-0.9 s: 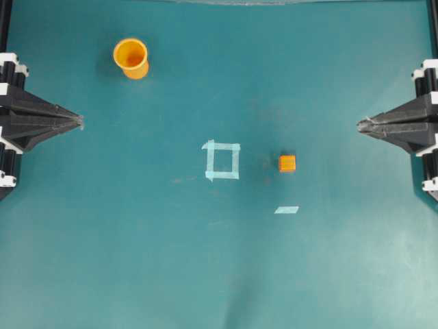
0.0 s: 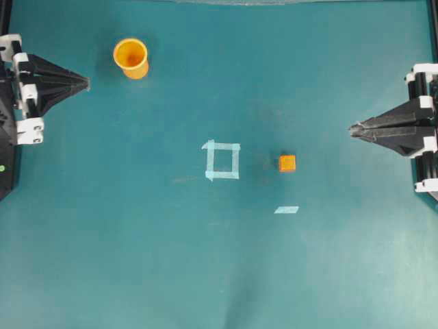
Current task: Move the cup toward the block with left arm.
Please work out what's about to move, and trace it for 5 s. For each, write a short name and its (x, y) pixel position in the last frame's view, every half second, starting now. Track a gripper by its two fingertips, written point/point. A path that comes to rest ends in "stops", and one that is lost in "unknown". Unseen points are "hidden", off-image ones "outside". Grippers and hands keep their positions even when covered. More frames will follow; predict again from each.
orange plastic cup: (131, 58) (131, 58) (131, 58) (131, 58) (131, 58) (131, 58) (133, 58) (139, 57) (151, 57) (179, 66) (228, 101)
robot's left gripper: (86, 78)/(88, 85) (93, 95)/(95, 102) (83, 84)/(96, 113) (86, 67)/(103, 102) (98, 57)/(118, 88) (104, 48)/(127, 76) (113, 56)/(135, 82) (132, 54)/(153, 80) (146, 48)/(165, 72) (180, 53)/(195, 82) (234, 92)/(244, 128)
robot's right gripper: (357, 139)/(356, 121) (355, 140)/(354, 122) (353, 142)/(351, 125) (353, 142)/(351, 125) (352, 142)/(351, 125) (352, 142)/(351, 125) (352, 143)/(350, 125) (351, 143)/(350, 126) stops

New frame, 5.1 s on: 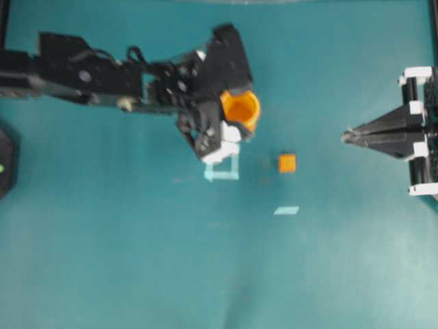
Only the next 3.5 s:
orange plastic cup: (240, 111) (282, 150) (295, 156) (299, 150) stops
robot's left gripper: (246, 99)/(255, 136) (288, 135)/(292, 174) (307, 148)/(308, 185) (307, 137)/(309, 174) stops

